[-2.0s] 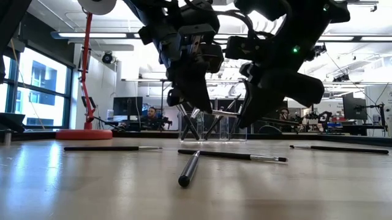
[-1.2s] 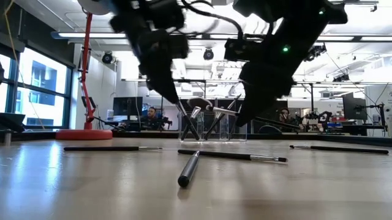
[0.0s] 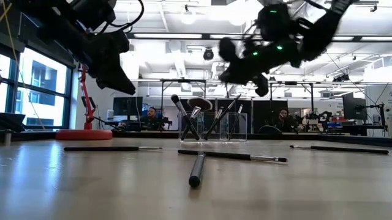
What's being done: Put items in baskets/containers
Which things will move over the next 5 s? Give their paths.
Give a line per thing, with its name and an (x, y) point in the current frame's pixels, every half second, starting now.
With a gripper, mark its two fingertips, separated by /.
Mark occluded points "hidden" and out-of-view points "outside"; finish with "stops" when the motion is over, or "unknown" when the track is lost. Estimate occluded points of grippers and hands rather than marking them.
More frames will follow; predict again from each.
black makeup brush with silver ferrule: (225, 87) (227, 90) (227, 96) (225, 107) (223, 117) stops
robot's left gripper: (135, 93)/(135, 90) (139, 91)/(140, 88) (140, 89)/(141, 87) (140, 89)/(141, 87) (140, 89)/(141, 87) (141, 89)/(142, 87) (139, 86)/(141, 82) (144, 88)/(145, 85) (121, 131)/(118, 132) (111, 139)/(107, 140) (97, 163)/(95, 165)
robot's right gripper: (218, 79)/(219, 79) (223, 78)/(223, 78) (223, 90)/(224, 91) (223, 90)/(225, 91) (223, 64)/(225, 66) (234, 66)/(234, 66) (261, 94)/(261, 94) (275, 95)/(275, 95) (275, 95)/(275, 95) (272, 93)/(272, 93) (271, 92)/(271, 92)

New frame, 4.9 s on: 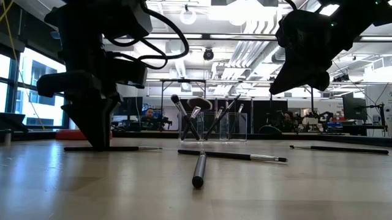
thin fine-tipped black makeup brush: (113, 149) (124, 149) (156, 149) (155, 149) (152, 150) (152, 150) (156, 150) (173, 149) (181, 149) stops
robot's left gripper: (99, 162)/(95, 164) (119, 153)/(119, 153) (155, 142)/(155, 142) (144, 147)/(144, 147) (131, 150)/(131, 150) (133, 149)/(133, 149) (135, 149)/(135, 149) (149, 137)/(149, 137) (167, 120)/(167, 120) (156, 125)/(157, 125) (153, 157)/(152, 157)
robot's right gripper: (271, 92)/(271, 92) (265, 87)/(266, 88) (251, 126)/(251, 128) (210, 141)/(210, 140) (198, 144)/(198, 143) (196, 149)/(193, 146) (198, 161)/(197, 161) (210, 146)/(210, 146) (213, 146)/(213, 146) stops

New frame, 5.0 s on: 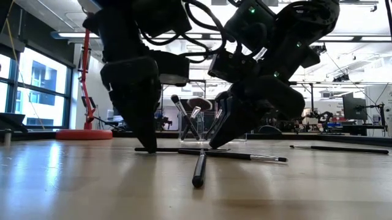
thin fine-tipped black makeup brush: (182, 150) (181, 150) (182, 142) (182, 117) (182, 76) (198, 68) (233, 75) (230, 59) (226, 73) (222, 87) (218, 99)
robot's left gripper: (153, 157)/(152, 157) (155, 158)/(154, 159) (151, 160)/(151, 160) (162, 120)/(162, 120) (178, 77)/(178, 77) (195, 76)/(195, 76) (231, 83)/(231, 83) (228, 68)/(228, 68) (211, 81)/(211, 81) (216, 99)/(216, 99) (217, 100)/(219, 99)
robot's right gripper: (214, 145)/(214, 145) (211, 143)/(211, 143) (214, 124)/(214, 124) (245, 114)/(244, 114) (280, 110)/(280, 110) (274, 92)/(274, 92) (268, 99)/(268, 99) (267, 101)/(267, 101) stops

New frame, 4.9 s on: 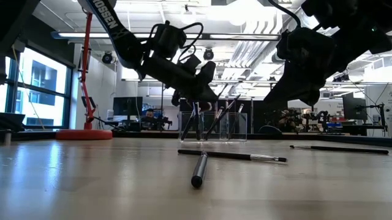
thin fine-tipped black makeup brush: (218, 98) (219, 105) (219, 113) (220, 119) stops
robot's left gripper: (217, 100)/(219, 99) (216, 101)/(219, 99) (225, 71)/(228, 68) (217, 53)/(220, 50) (170, 111)/(173, 108) (145, 131)/(147, 129) (141, 112)/(141, 112) (139, 111)/(139, 111) stops
robot's right gripper: (265, 101)/(265, 101) (265, 101)/(265, 101) (265, 101)/(265, 102) (265, 101)/(265, 101) (263, 98)/(264, 98) (251, 87)/(251, 87) (276, 104)/(276, 104) (313, 129)/(315, 129) (306, 140)/(308, 140) (308, 148)/(310, 147) (312, 152)/(312, 152)

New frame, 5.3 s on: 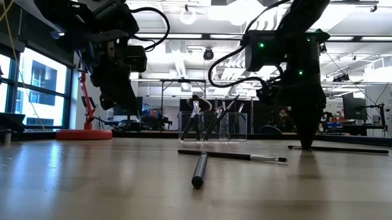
small round-tipped black makeup brush: (338, 149) (336, 149) (333, 148) (333, 148) (333, 148) (333, 148) (308, 148) (266, 148) (258, 148) stops
robot's left gripper: (137, 108)/(137, 108) (138, 108)/(138, 108) (138, 108)/(138, 108) (142, 106)/(142, 106) (141, 107)/(141, 107) (141, 107)/(141, 107) (146, 105)/(146, 105) (167, 100)/(167, 99) (180, 98)/(180, 93) (208, 124)/(207, 122) (218, 144)/(216, 145)
robot's right gripper: (313, 153)/(313, 152) (301, 135)/(301, 135) (294, 122)/(294, 122) (297, 123)/(298, 123) (312, 136)/(312, 135) (324, 147)/(324, 145) (310, 150)/(310, 150) (249, 138)/(249, 138) (250, 138)/(250, 138) (273, 124)/(273, 124) (277, 97)/(277, 97)

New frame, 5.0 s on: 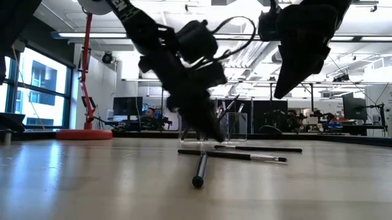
small round-tipped black makeup brush: (258, 149) (258, 149) (257, 149) (255, 149) (252, 148) (248, 148) (247, 146) (248, 141) (251, 134) (259, 120) (260, 119)
robot's left gripper: (221, 143)/(220, 144) (220, 152)/(218, 154) (210, 159)/(209, 160) (203, 163)/(203, 163) (206, 154)/(206, 154) (207, 151)/(207, 151) (205, 143)/(205, 143) (208, 136)/(208, 136) (209, 134)/(209, 134) (220, 118)/(220, 118) (220, 118)/(220, 118)
robot's right gripper: (277, 97)/(277, 97) (278, 97)/(278, 97) (275, 96)/(275, 96) (270, 95)/(271, 95) (267, 119)/(267, 119) (265, 139)/(264, 138) (253, 127)/(254, 128) (255, 125)/(254, 124) (267, 135)/(262, 133) (266, 133)/(261, 128) (259, 128)/(256, 126)

